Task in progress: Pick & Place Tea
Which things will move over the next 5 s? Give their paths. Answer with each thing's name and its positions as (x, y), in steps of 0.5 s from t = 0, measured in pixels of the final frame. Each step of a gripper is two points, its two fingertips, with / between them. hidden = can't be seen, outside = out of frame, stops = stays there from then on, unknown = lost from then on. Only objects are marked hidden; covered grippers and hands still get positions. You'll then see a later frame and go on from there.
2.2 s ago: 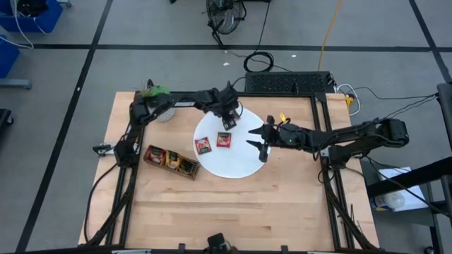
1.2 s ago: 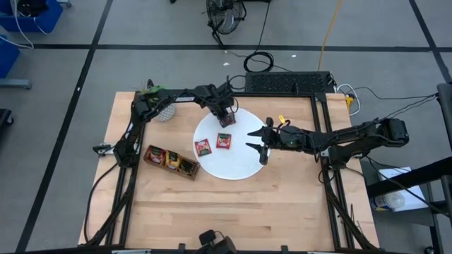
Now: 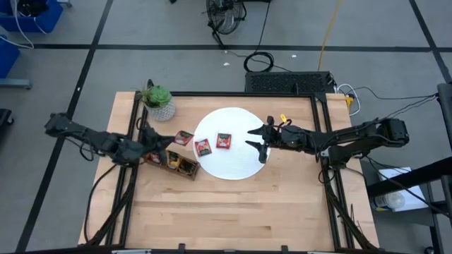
red tea bag: (183, 138) (179, 142) (181, 139) (181, 140) (182, 140) (180, 142) (175, 146) (172, 148) (176, 143) (181, 142) (188, 147)
red tea bag: (203, 147) (203, 147) (203, 147) (205, 144) (207, 140) (208, 138) (208, 138) (208, 138) hidden hidden hidden
robot's left gripper: (178, 137)/(178, 137) (173, 144)/(173, 144) (174, 138)/(174, 138) (174, 137)/(174, 137) (175, 138)/(175, 138) (175, 142)/(175, 142) (160, 146)/(160, 146) (167, 150)/(167, 150) (171, 139)/(171, 139) stops
robot's right gripper: (244, 140)/(246, 132) (243, 140)/(245, 132) (207, 183)/(204, 175) (188, 186)/(188, 186) (192, 174)/(192, 174) (195, 167)/(195, 167) (206, 161)/(206, 161) (205, 146)/(205, 146) (188, 147)/(187, 138) (184, 140)/(183, 132) (181, 142)/(181, 142)

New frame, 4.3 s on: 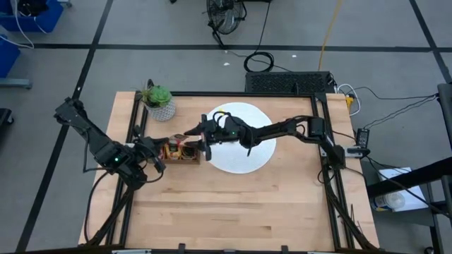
red tea bag: (178, 140) (185, 145) (192, 150) (196, 154) (196, 155) hidden hidden hidden hidden hidden hidden
robot's left gripper: (170, 139)/(170, 139) (171, 140)/(171, 140) (173, 141)/(174, 141) (191, 150)/(193, 159) (200, 140)/(201, 153) (203, 146)/(201, 158) (202, 153)/(200, 165) (200, 160)/(196, 171) (201, 154)/(198, 162) (201, 160)/(199, 165) (205, 158)/(203, 163)
robot's right gripper: (185, 142)/(184, 133) (179, 137)/(179, 136) (192, 148)/(192, 148) (203, 155)/(203, 155) (203, 159)/(203, 159) (205, 163)/(205, 163) (205, 164)/(205, 164) (206, 170)/(206, 170) (209, 188)/(209, 188) (205, 167)/(205, 167) (200, 159)/(200, 159)

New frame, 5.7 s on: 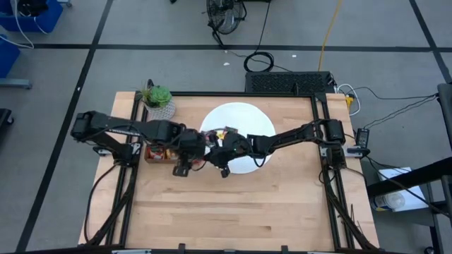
robot's left gripper: (196, 152)/(193, 164) (200, 156)/(196, 168) (199, 156)/(196, 166) (200, 158)/(200, 158) (182, 146)/(182, 146) (164, 148)/(164, 148) (157, 149)/(157, 149) (156, 152)/(156, 152) (154, 153)/(159, 158) (154, 151)/(158, 154) (155, 157)/(155, 157)
robot's right gripper: (200, 158)/(200, 158) (200, 158)/(200, 158) (200, 157)/(200, 157) (200, 154)/(200, 154) (205, 155)/(205, 155) (208, 154)/(208, 154) (213, 154)/(213, 154) (214, 155)/(214, 155) (214, 157)/(214, 157) (214, 158)/(214, 158) (218, 159)/(218, 159)

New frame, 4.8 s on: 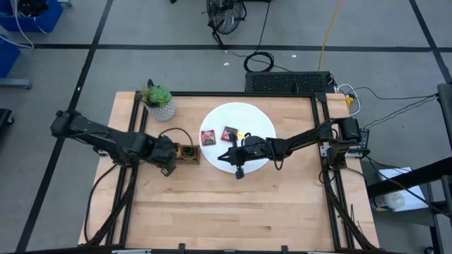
wooden tea box: (172, 155) (172, 155) (172, 155) (172, 155) (173, 157) (174, 159) (174, 159) (174, 160) (174, 162) (174, 165) (180, 170)
robot's left gripper: (164, 159)/(164, 159) (154, 156)/(154, 156) (156, 158)/(156, 158) (154, 157)/(154, 157) (157, 156)/(158, 157) (165, 151)/(165, 151) (159, 154)/(159, 154) (159, 158)/(159, 158) (157, 159)/(157, 159) (161, 154)/(161, 154) (169, 161)/(169, 161)

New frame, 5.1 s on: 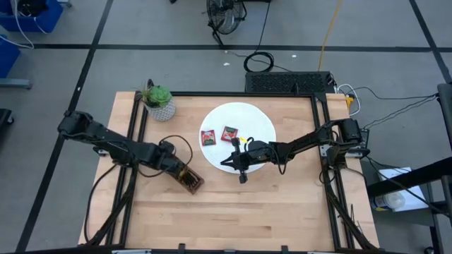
red tea bag: (230, 134) (230, 134) (230, 134) (230, 134) (230, 134) (230, 134) (231, 131) (232, 129) (233, 129) stops
red tea bag: (208, 138) (208, 138) (208, 138) (208, 138) (208, 138) (209, 137) (210, 133) (212, 130) (213, 129) stops
white round plate: (237, 138) (237, 138) (237, 138) (237, 138) (237, 138) (238, 137) (240, 134) (242, 132) stops
wooden tea box: (181, 171) (185, 174) (185, 174) (185, 174) (185, 174) (185, 172) (185, 161) (184, 154) stops
robot's left gripper: (168, 165)/(168, 165) (175, 163)/(177, 164) (179, 156)/(180, 157) (187, 146)/(187, 146) (190, 141)/(191, 143) (194, 147)/(194, 147) (193, 146)/(194, 148) (193, 147)/(194, 149) (193, 148)/(194, 151) (193, 138)/(193, 140) (191, 130)/(192, 132)
robot's right gripper: (219, 163)/(219, 163) (219, 163)/(219, 163) (218, 169)/(218, 169) (204, 197)/(204, 197) (187, 209)/(187, 209) (189, 202)/(189, 202) (199, 180)/(199, 180) (203, 162)/(203, 162) (214, 156)/(214, 156) (231, 136)/(233, 132) (226, 134)/(231, 123)

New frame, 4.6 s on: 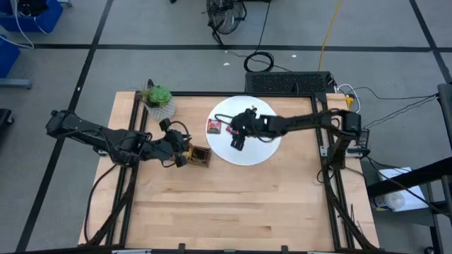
red tea bag: (234, 128) (234, 126) (235, 124) (232, 122) (214, 133) (213, 140) (213, 140) (213, 142) (183, 142) (167, 149) (171, 152)
robot's left gripper: (192, 136)/(193, 138) (191, 129)/(192, 131) (189, 126)/(190, 128) (190, 126)/(191, 128) (200, 131)/(201, 133) (204, 128)/(206, 134) (211, 136)/(212, 142) (211, 139)/(211, 139) (186, 137)/(186, 137) (163, 146)/(163, 146) (165, 152)/(165, 152)
robot's right gripper: (230, 133)/(234, 126) (228, 132)/(232, 122) (233, 130)/(235, 127) (230, 124)/(230, 124) (213, 140)/(213, 140) (211, 147)/(211, 147) (212, 147)/(212, 147) (212, 148)/(212, 148) (219, 142)/(219, 141) (229, 133)/(229, 133) (232, 134)/(232, 134)

